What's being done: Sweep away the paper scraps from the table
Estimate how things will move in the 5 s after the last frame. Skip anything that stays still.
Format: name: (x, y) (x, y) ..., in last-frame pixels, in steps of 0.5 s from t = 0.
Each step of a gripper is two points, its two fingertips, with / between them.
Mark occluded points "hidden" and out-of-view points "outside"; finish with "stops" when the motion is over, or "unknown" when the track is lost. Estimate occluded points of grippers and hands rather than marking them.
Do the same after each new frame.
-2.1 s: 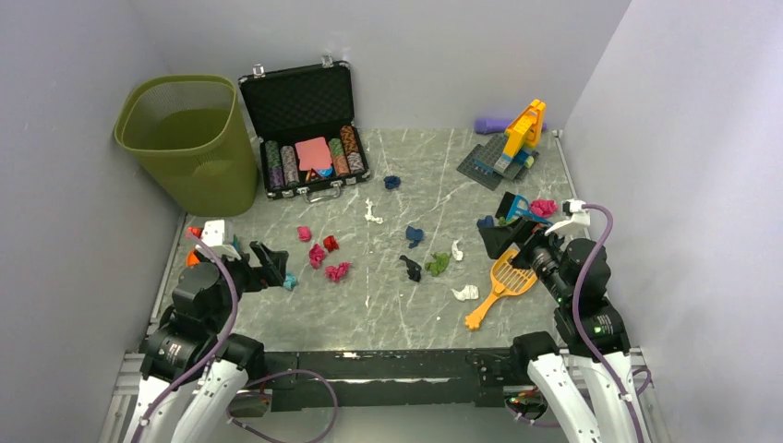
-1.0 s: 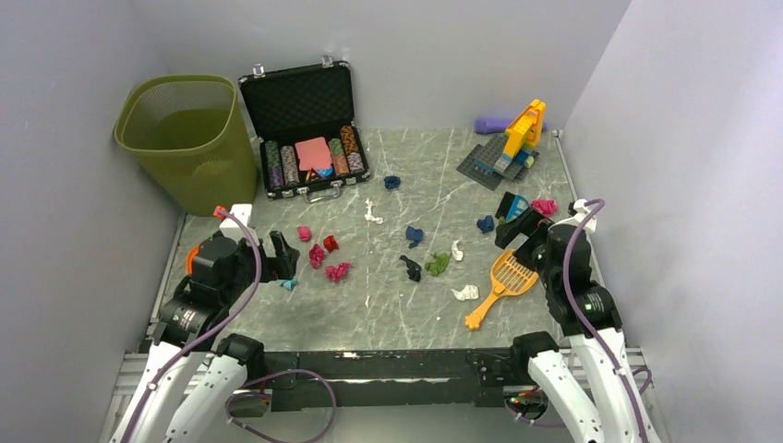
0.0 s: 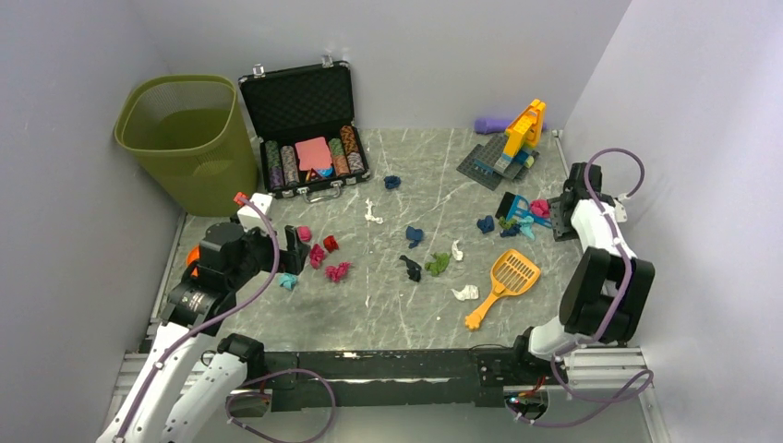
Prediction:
blue hand brush: (521, 212) (521, 212) (521, 212) (518, 215) (513, 221) (509, 224) (509, 224) (509, 224) (507, 220) (495, 193) (464, 188)
robot's right gripper: (554, 214)/(558, 235) (554, 220)/(553, 240) (554, 213)/(553, 227) (544, 216)/(544, 226) (535, 227)/(535, 229) (538, 200)/(539, 219) (537, 209)/(539, 223) (535, 218)/(537, 232) (534, 228)/(534, 231) (529, 208)/(529, 209) (492, 166)/(493, 167)

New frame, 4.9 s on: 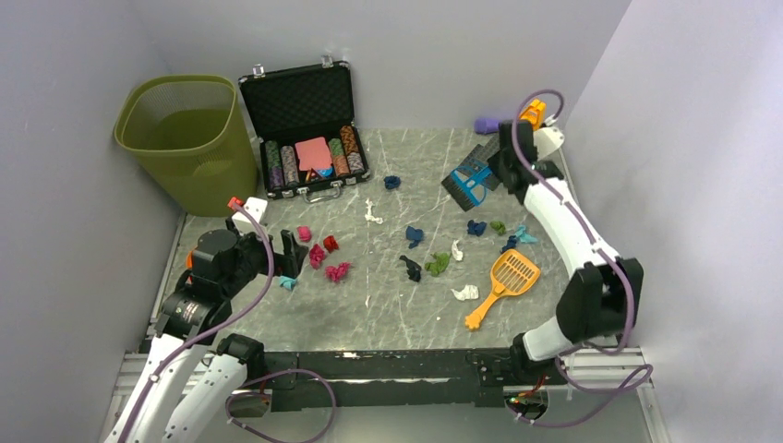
blue hand brush: (469, 185) (431, 210) (422, 218) (423, 219) (422, 219) (401, 218) (390, 257) (390, 265) (390, 266) (399, 256) (427, 226)
robot's left gripper: (272, 238)/(307, 247) (321, 235)/(346, 247) (379, 218)/(403, 232) (404, 199)/(419, 208) (407, 209)/(413, 213) (391, 213)/(391, 214) (380, 247)/(380, 247) (378, 254)/(378, 254) (378, 254)/(378, 254) (378, 253)/(378, 253) (357, 237)/(375, 247)
robot's right gripper: (499, 162)/(500, 163) (443, 179)/(444, 179) (443, 184)/(443, 185) (446, 187)/(447, 188) (448, 187)/(449, 188) (439, 185)/(466, 198) (406, 231)/(420, 218) (408, 246)/(411, 237) (409, 251)/(411, 244) (408, 251)/(408, 250) (421, 231)/(422, 230)

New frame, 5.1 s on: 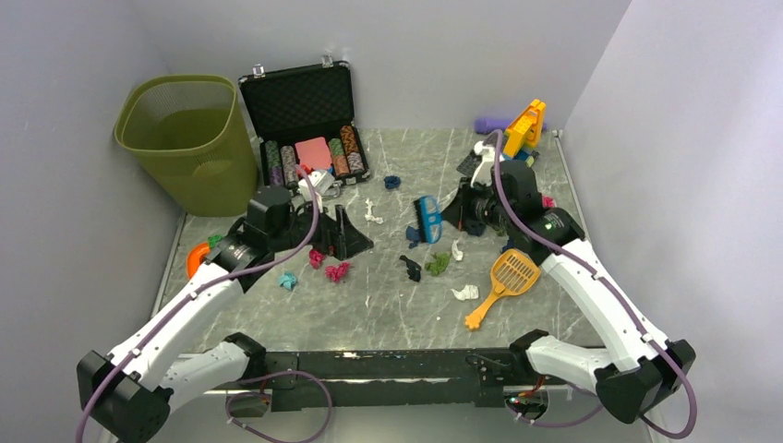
blue hand brush: (436, 218) hidden hidden hidden hidden hidden hidden (480, 200) (486, 188) (450, 214) (472, 212)
orange slotted scoop: (504, 286) (504, 286) (504, 286) (504, 286) (500, 275) (477, 258) (385, 254) (350, 243) (345, 241) (341, 241) (336, 239)
large pink paper scrap: (540, 203) hidden (540, 203) (540, 203) (540, 203) (540, 203) (529, 204) (459, 208) (427, 214) stops
navy paper scrap: (476, 228) (476, 228) (476, 228) (476, 228) hidden hidden (476, 228) (470, 229) (442, 235) (433, 236) (426, 237)
small green paper scrap: hidden (498, 226) (498, 226) (498, 226) hidden hidden (497, 227) (493, 233) (495, 239) (460, 232) (436, 228)
light blue paper scrap: hidden (524, 234) (524, 234) (524, 234) (524, 234) (524, 234) (524, 234) (524, 234) (524, 234) (495, 230) (475, 228)
navy paper scrap: (509, 244) (509, 244) (509, 244) (509, 244) hidden hidden (509, 244) (509, 244) (509, 244) (473, 240) (449, 236)
robot's left gripper: (350, 233)/(373, 244) (422, 270)/(444, 294) (482, 286)/(496, 309) (489, 291)/(502, 308) (485, 299)/(489, 304) (456, 270)/(461, 274) (366, 266)/(371, 270) (335, 259)/(341, 262) (328, 257)/(334, 260) (325, 259)/(331, 262) (320, 257)/(325, 260)
robot's right gripper: (444, 214)/(445, 213) (540, 202)/(541, 202) (586, 207)/(587, 208) (585, 206)/(586, 207) (577, 208)/(579, 209) (549, 184)/(551, 184) (550, 188)/(551, 188) (458, 194)/(459, 193) (538, 185)/(539, 185) (498, 215)/(499, 215) (452, 187)/(453, 187)

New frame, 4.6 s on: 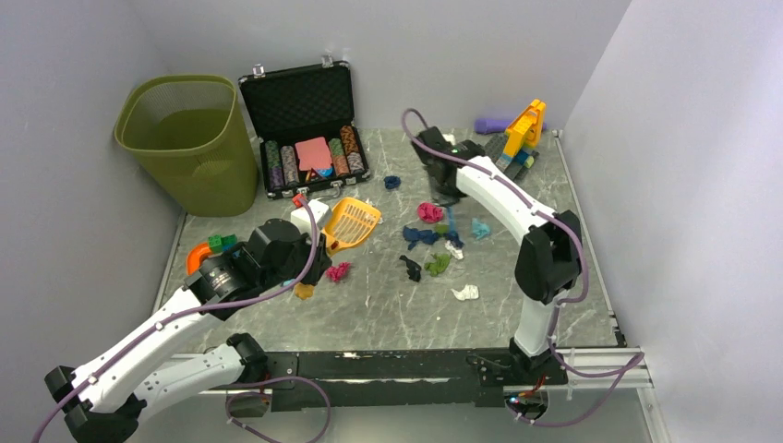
blue hand brush: (450, 214) (481, 212) (449, 227) (466, 249) (498, 273) (416, 262) (418, 241) (459, 240) (445, 257) (440, 260) (439, 263)
orange slotted scoop: (340, 241) (334, 239) (328, 242) (326, 243) (324, 243) (326, 245) (342, 261) (384, 292) (399, 293) stops
large pink paper scrap: (429, 213) (429, 213) (425, 212) (418, 209) (409, 206) hidden (409, 203) stops
navy paper scrap: (428, 236) (426, 237) (422, 239) (405, 242) (384, 246) (380, 246) hidden (349, 229) stops
small green paper scrap: (442, 229) (434, 228) (427, 228) (404, 228) (375, 228) (374, 228) hidden (349, 235) stops
light blue paper scrap: (480, 228) (474, 228) (445, 241) (422, 235) (401, 224) hidden (394, 214) stops
navy paper scrap: (454, 239) (447, 235) (436, 236) (418, 237) (400, 239) hidden (388, 221) stops
blue paper scrap: (411, 235) (409, 235) (407, 236) (392, 239) (374, 242) (373, 242) hidden (336, 236) stops
small white paper scrap: (454, 250) (454, 250) (444, 249) (431, 249) (416, 250) hidden (385, 235) stops
green paper scrap: (437, 263) (437, 263) (436, 263) (431, 265) (426, 268) (403, 257) hidden (359, 237) stops
black paper scrap: (411, 268) (411, 268) (411, 268) (411, 269) (410, 269) (401, 266) hidden hidden (338, 252) stops
wide white paper scrap: (465, 292) (465, 292) (465, 292) (465, 292) (465, 292) (401, 277) (365, 257) hidden (366, 256) stops
robot's left gripper: (324, 258)/(330, 261) (318, 256)/(324, 259) (311, 259)/(317, 262) (308, 261)/(314, 264) (309, 261)/(315, 263) (308, 260)/(314, 263) (323, 273)/(329, 276) (368, 303)/(373, 306) (384, 303)/(389, 306) stops
robot's right gripper: (450, 204)/(451, 204) (480, 197)/(481, 197) (459, 221)/(460, 221) (445, 200)/(447, 200) (498, 260)/(500, 261) (403, 245)/(405, 245) (423, 230)/(424, 230) (464, 228)/(466, 228) (452, 254)/(453, 254) (441, 252)/(442, 252) (443, 258)/(445, 259)

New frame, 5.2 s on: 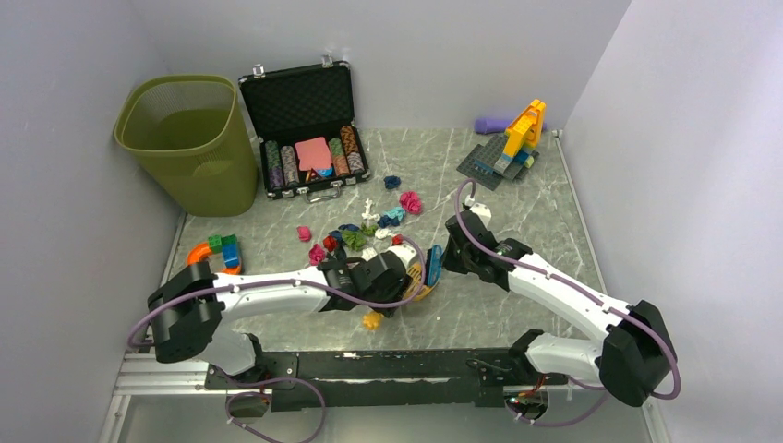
blue hand brush: (438, 264) (436, 264) (436, 263) (443, 245) (447, 228) (328, 259) (284, 272) (345, 235) (302, 226) (324, 225) (380, 197)
orange slotted scoop: (404, 291) (403, 292) (400, 292) (394, 288) (344, 245) (236, 211) (193, 219) (209, 220) (213, 223) (232, 228) (280, 241)
navy paper scrap: (349, 229) (349, 229) (349, 229) (349, 229) hidden hidden hidden hidden (360, 223) (362, 223) (376, 223)
small green paper scrap: (349, 235) (349, 235) (349, 235) (349, 235) hidden hidden hidden (372, 229) (372, 229) (374, 229) (385, 229)
small white paper scrap: (384, 234) (384, 234) (384, 234) (384, 234) (384, 234) hidden hidden (390, 231) (390, 231) (392, 231) (401, 231)
green paper scrap: (357, 240) (357, 240) (357, 240) (357, 240) (357, 240) hidden hidden (373, 235) (373, 235) (375, 235) (385, 236)
black paper scrap: (338, 252) (338, 252) (338, 252) (338, 252) hidden hidden hidden (362, 246) stops
small pink paper scrap: (303, 233) (303, 233) (303, 233) (303, 233) hidden (303, 233) hidden (303, 233) (303, 233) (323, 230) (364, 218)
red paper scrap: (330, 244) (330, 244) (330, 244) (330, 244) hidden (330, 244) hidden (356, 230) (354, 230) (355, 230) (367, 230)
magenta paper scrap: (317, 255) (317, 255) (317, 255) (317, 255) hidden (317, 255) (317, 255) (352, 242) (351, 240) (351, 240) (358, 237)
magenta paper scrap: hidden (338, 272) (338, 272) (338, 272) (338, 272) (338, 272) (338, 272) (355, 272) stops
small cyan paper scrap: hidden hidden (288, 281) hidden hidden (288, 281) (288, 281) (350, 258) stops
robot's left gripper: (383, 295)/(398, 305) (379, 288)/(398, 301) (379, 298)/(395, 309) (383, 300)/(385, 302) (328, 260)/(333, 261) (234, 237)/(239, 237) (195, 247)/(201, 245) (212, 245)/(218, 244) (213, 248)/(219, 247) (228, 251)/(233, 251) (275, 261)/(280, 261)
robot's right gripper: (443, 259)/(444, 260) (442, 259)/(443, 259) (440, 258)/(442, 258) (444, 251)/(446, 251) (457, 227)/(458, 227) (336, 253)/(337, 253) (287, 262)/(288, 262) (350, 224)/(351, 224) (301, 217)/(303, 217) (336, 217)/(337, 217) (393, 176)/(394, 176)

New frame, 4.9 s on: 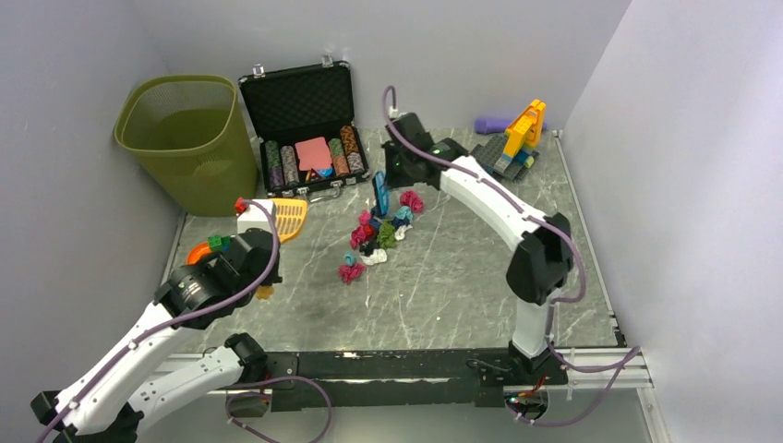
blue hand brush: (383, 191) (353, 241) (352, 261) (373, 235) (416, 197) (445, 183) (414, 215) (397, 242) (410, 227) (437, 204) (459, 208)
orange slotted scoop: (280, 240) (281, 253) (274, 257) (301, 269) (338, 277) (363, 277) (369, 270) (371, 261) (370, 261) (364, 255) (336, 230)
large pink paper scrap: (411, 202) (411, 202) hidden (411, 199) (412, 198) (412, 197) hidden hidden (391, 219) (398, 214) (398, 214)
navy paper scrap: (376, 223) hidden hidden hidden (383, 203) (383, 203) (378, 207) hidden (379, 207) stops
small green paper scrap: (385, 229) (385, 229) (385, 229) (399, 221) (403, 219) (403, 219) (392, 228) hidden hidden hidden hidden
light blue paper scrap: (403, 214) (403, 214) hidden (418, 212) (418, 212) (418, 212) (410, 226) (388, 249) (388, 241) (389, 224) (356, 193)
navy paper scrap: (399, 223) (399, 223) hidden (416, 220) (416, 220) (416, 220) hidden hidden (400, 239) (395, 229) (367, 196)
blue paper scrap: hidden hidden hidden hidden (387, 214) (387, 214) hidden hidden (349, 225) hidden (354, 230)
green paper scrap: (385, 236) (385, 236) (385, 236) (400, 230) (404, 228) (404, 228) (393, 233) hidden (383, 242) (380, 236) hidden
black paper scrap: (368, 246) (368, 246) hidden hidden (390, 225) (390, 225) hidden hidden hidden hidden hidden
wide white paper scrap: (374, 256) (374, 256) (375, 256) (390, 254) (393, 253) (393, 253) (397, 256) (392, 264) stops
red paper scrap: (367, 230) (368, 233) hidden hidden (380, 215) (380, 215) hidden hidden (335, 234) stops
magenta paper scrap: (358, 237) hidden hidden (383, 225) (375, 224) (371, 224) hidden (328, 219) (330, 222) (330, 223) hidden
magenta paper scrap: (351, 272) (351, 272) (359, 265) hidden (377, 236) (377, 233) (377, 249) (339, 275) hidden hidden (330, 283)
small cyan paper scrap: (349, 259) (349, 259) hidden hidden (365, 230) hidden hidden hidden hidden hidden (333, 263)
robot's left gripper: (270, 259)/(275, 259) (273, 271)/(278, 271) (261, 274)/(266, 273) (288, 282)/(293, 282) (326, 285)/(330, 286) (346, 287)/(350, 288) (350, 281)/(354, 283) (351, 273)/(354, 275) (355, 273)/(358, 275) (352, 265)/(355, 267) (319, 235)/(324, 236)
robot's right gripper: (389, 182)/(390, 182) (359, 229)/(360, 229) (349, 262)/(350, 261) (376, 222)/(377, 222) (408, 179)/(409, 179) (439, 176)/(440, 175) (409, 212)/(410, 211) (392, 234)/(392, 233) (409, 214)/(410, 213) (446, 195)/(447, 195) (460, 203)/(462, 202)

